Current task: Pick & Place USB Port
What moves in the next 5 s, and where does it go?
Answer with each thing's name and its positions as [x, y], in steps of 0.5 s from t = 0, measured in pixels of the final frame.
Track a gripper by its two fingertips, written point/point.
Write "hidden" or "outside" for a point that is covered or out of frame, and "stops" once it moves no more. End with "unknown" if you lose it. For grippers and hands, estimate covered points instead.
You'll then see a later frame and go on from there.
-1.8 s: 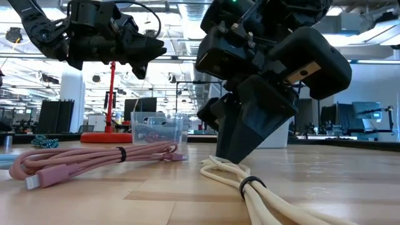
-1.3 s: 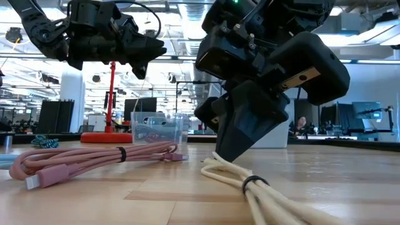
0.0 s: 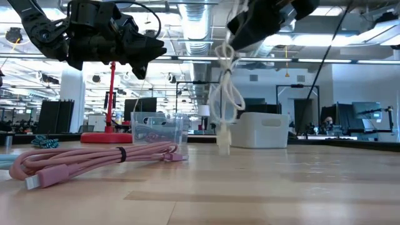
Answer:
cream coiled USB cable: [226, 99] [233, 88] [244, 100] [257, 114] hidden hidden hidden hidden hidden hidden hidden
robot's left gripper: [166, 50]/[163, 45] [166, 50]/[163, 45] [166, 50]/[163, 45] [166, 50]/[163, 45] [166, 50]/[163, 45] [166, 50]/[163, 45] [166, 50]/[163, 45] [166, 54]/[164, 50] [165, 44]/[163, 40] [143, 54]/[140, 49] [144, 60]/[141, 55]
robot's right gripper: [231, 50]/[231, 50] [242, 48]/[242, 48] [255, 68]/[255, 68] [259, 93]/[259, 93] [251, 116]/[251, 116] [250, 96]/[250, 94] [245, 55]/[245, 56] [237, 29]/[236, 32] [234, 23]/[234, 26] [254, 46]/[253, 46] [244, 66]/[244, 67]

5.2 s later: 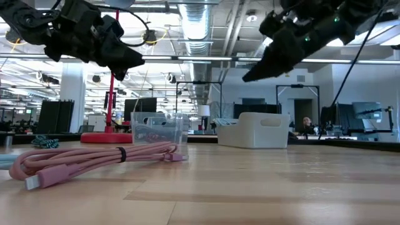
pink coiled USB cable: [91, 161] [91, 161] [91, 161] [91, 161] [91, 161] [91, 161] [90, 161] [85, 162] [82, 162] [82, 162] [86, 154]
robot's left gripper: [144, 62]/[141, 58] [158, 91]/[158, 88] [162, 88]/[164, 85] [163, 70]/[160, 61] [164, 97]/[162, 88] [167, 112]/[167, 105] [161, 119]/[162, 112] [171, 152]/[173, 143] [160, 147]/[159, 129] [157, 156]/[156, 141] [158, 152]/[158, 151]
robot's right gripper: [243, 79]/[243, 79] [236, 73]/[236, 73] [237, 76]/[237, 76] [237, 76]/[237, 76] [237, 76]/[237, 76] [237, 77]/[237, 77] stops

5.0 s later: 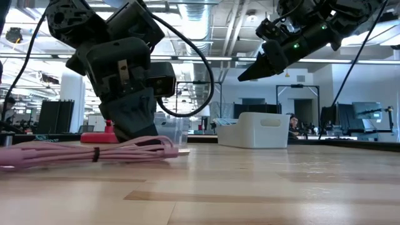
pink coiled USB cable: [86, 154] [157, 106] [162, 92] [166, 79] [162, 102] [161, 119] [161, 121] [161, 121] [173, 97] [187, 67] [199, 48]
robot's left gripper: [158, 152]/[158, 151] [201, 88]/[201, 88] [187, 42]/[187, 42] [174, 60]/[174, 60] [166, 77]/[166, 77] [167, 104]/[168, 104] [167, 104]/[168, 104] [169, 103]/[169, 104] [176, 95]/[176, 95] [189, 50]/[189, 50] [199, 23]/[199, 22]
robot's right gripper: [238, 79]/[238, 79] [240, 83]/[240, 83] [242, 85]/[242, 85] [242, 85]/[242, 85] [241, 85]/[241, 85] [241, 84]/[241, 84] [241, 84]/[241, 84] [241, 84]/[241, 84] [242, 85]/[242, 85] [232, 66]/[232, 66] [228, 51]/[228, 56]

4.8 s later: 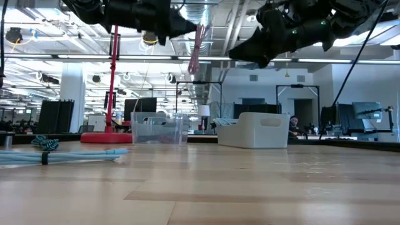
pink coiled USB cable: [196, 49] [202, 47] [208, 45] [212, 43] [219, 40] [232, 54] [249, 77] [252, 110] [248, 105] [247, 120] [246, 124]
robot's left gripper: [198, 28]/[198, 28] [207, 23]/[207, 23] [209, 25]/[209, 25] [209, 24]/[209, 24] [205, 30]/[206, 29] [187, 15]/[188, 13] [185, 15]/[185, 12] [185, 14]/[185, 12] [185, 14]/[185, 12] [185, 14]/[185, 12] [180, 23]/[180, 21]
robot's right gripper: [229, 54]/[229, 55] [221, 40]/[221, 49] [197, 49]/[198, 55] [197, 54]/[197, 54] [204, 55]/[205, 55] [224, 65]/[224, 65] [244, 92]/[244, 92] [251, 119]/[251, 119] [244, 112]/[245, 111] [254, 113]/[256, 112] [248, 96]/[250, 96]

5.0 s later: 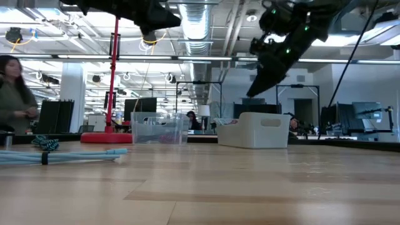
robot's left gripper: [180, 23]/[180, 21] [158, 30]/[158, 28] [159, 25]/[158, 22] [160, 23]/[159, 20] [165, 14]/[164, 11] [130, 24]/[130, 23] [110, 76]/[110, 76] [109, 82]/[109, 82] [105, 100]/[105, 99] [100, 96]/[100, 96] [79, 109]/[78, 109]
robot's right gripper: [248, 96]/[250, 96] [244, 62]/[244, 64] [240, 40]/[238, 44] [238, 38]/[237, 42] [235, 34]/[235, 37] [235, 36]/[235, 39] [234, 35]/[235, 37] [234, 35]/[235, 37] [238, 41]/[237, 44] stops

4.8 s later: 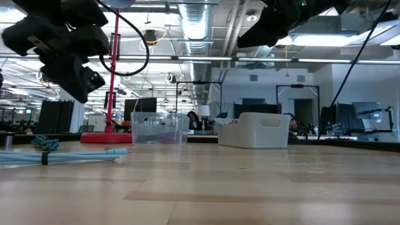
teal and black braided cable: [45, 142] [45, 142] [45, 142] [44, 143] [42, 143] [42, 143] [42, 143] [42, 143] [50, 143] [58, 144] [61, 144]
robot's left gripper: [84, 101]/[84, 101] [70, 131]/[65, 130] [79, 128]/[72, 126] [68, 148]/[58, 148] [72, 140]/[64, 140] [88, 108]/[81, 105] outside [42, 124]/[38, 122] [43, 142]/[39, 142] [70, 139]/[68, 139] [78, 147]/[75, 148]
robot's right gripper: [239, 43]/[238, 45] [239, 43]/[238, 45] [238, 46]/[238, 48] [241, 53]/[241, 55] [241, 54]/[241, 56] [241, 54]/[241, 55] [238, 52]/[238, 54] [233, 43]/[233, 45] stops

